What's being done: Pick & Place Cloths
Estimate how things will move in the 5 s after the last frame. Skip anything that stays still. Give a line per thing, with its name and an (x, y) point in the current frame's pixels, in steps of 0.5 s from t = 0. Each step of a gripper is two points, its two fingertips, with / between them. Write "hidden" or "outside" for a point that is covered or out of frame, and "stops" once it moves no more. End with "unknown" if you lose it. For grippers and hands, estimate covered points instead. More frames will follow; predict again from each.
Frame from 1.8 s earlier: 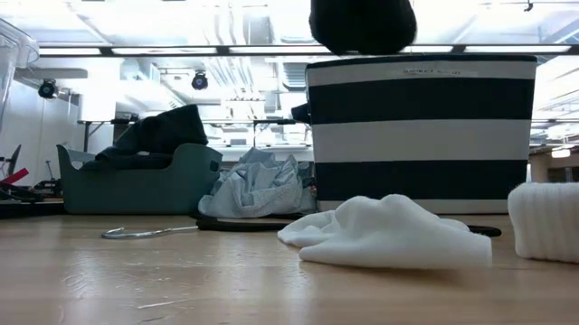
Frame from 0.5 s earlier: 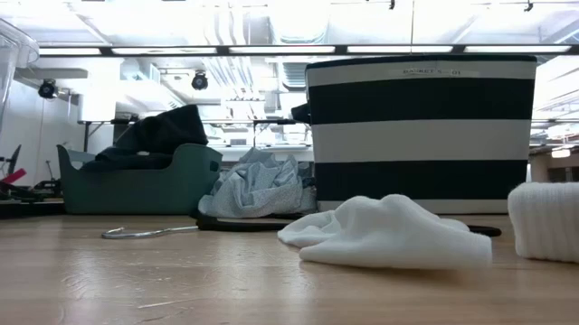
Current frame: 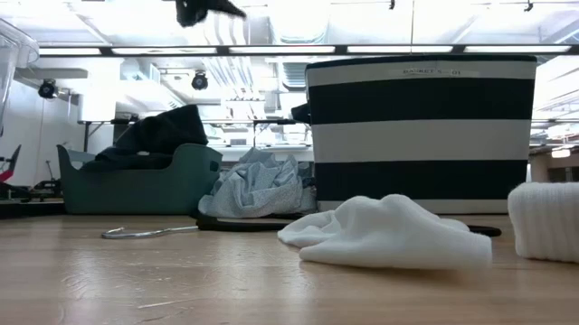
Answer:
light blue shirt: (259, 187) (259, 187) (258, 185) (258, 184) (256, 176) (248, 144) (240, 113) (208, 100) (183, 96) (200, 81) (257, 48)
left gripper: (243, 16)/(246, 14) (254, 106)/(268, 98) (253, 120)/(263, 115) (252, 135)/(259, 131) (252, 146)/(255, 144) outside outside outside outside outside outside

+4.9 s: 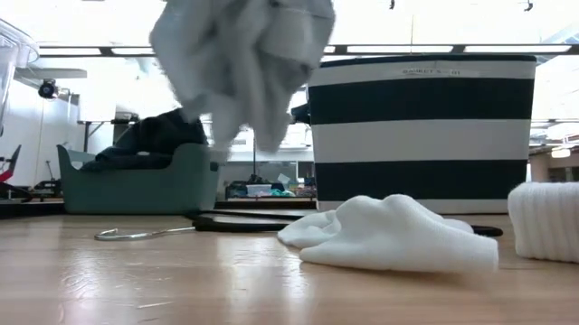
light blue shirt: (242, 50) (317, 41) (392, 33) (384, 55) (366, 95) hidden hidden hidden hidden hidden hidden
white sock: (389, 237) (389, 237) (389, 237) (389, 237) (389, 237) (389, 237) (389, 237) (389, 237) (413, 231) (362, 95) hidden
right gripper: outside outside outside outside (355, 19)/(366, 27) outside (376, 33)/(383, 34) (385, 163)/(413, 168) (411, 204)/(432, 208) outside outside

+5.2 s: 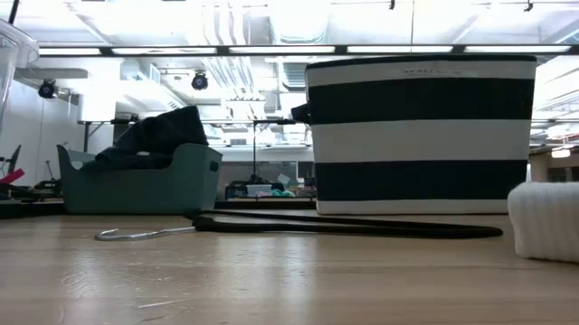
white ribbed sock: (554, 222) (554, 222) (554, 222) (554, 222) (554, 222) (554, 222) (554, 222) (552, 224) (516, 180) (426, 102) (314, 25)
right gripper: outside outside outside outside (442, 56)/(447, 57) (478, 79)/(486, 80) (543, 135)/(546, 138) (577, 198)/(577, 200) (519, 105)/(526, 107) outside outside

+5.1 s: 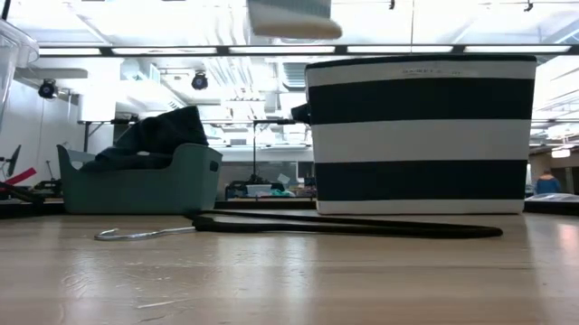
dark gray sock: hidden hidden hidden hidden hidden hidden hidden hidden hidden (437, 95) (301, 3)
right gripper: outside outside (445, 50)/(450, 50) (490, 60)/(493, 60) (564, 76)/(565, 76) outside outside outside outside outside outside

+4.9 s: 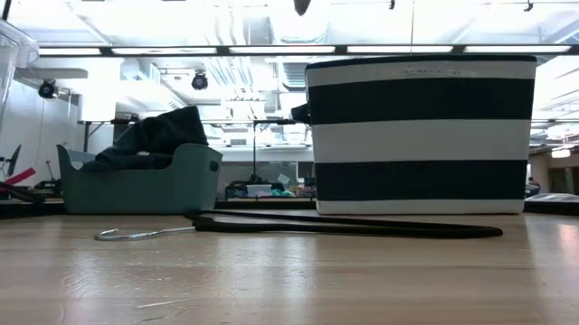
left gripper: outside outside outside outside outside outside outside outside (172, 6)/(175, 5) (140, 8)/(141, 7) (124, 6)/(126, 5)
right gripper: outside outside outside outside outside outside outside outside (425, 0)/(427, 0) (444, 6)/(446, 7) outside

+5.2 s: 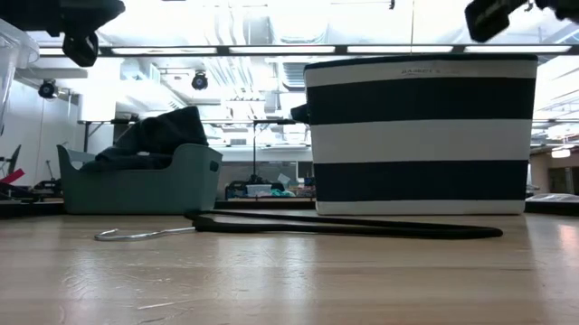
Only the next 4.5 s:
left gripper: (123, 7)/(125, 6) (126, 19)/(128, 18) (136, 52)/(137, 51) (146, 78)/(148, 76) stops
right gripper: outside (458, 51)/(460, 53) (438, 73)/(439, 76) stops

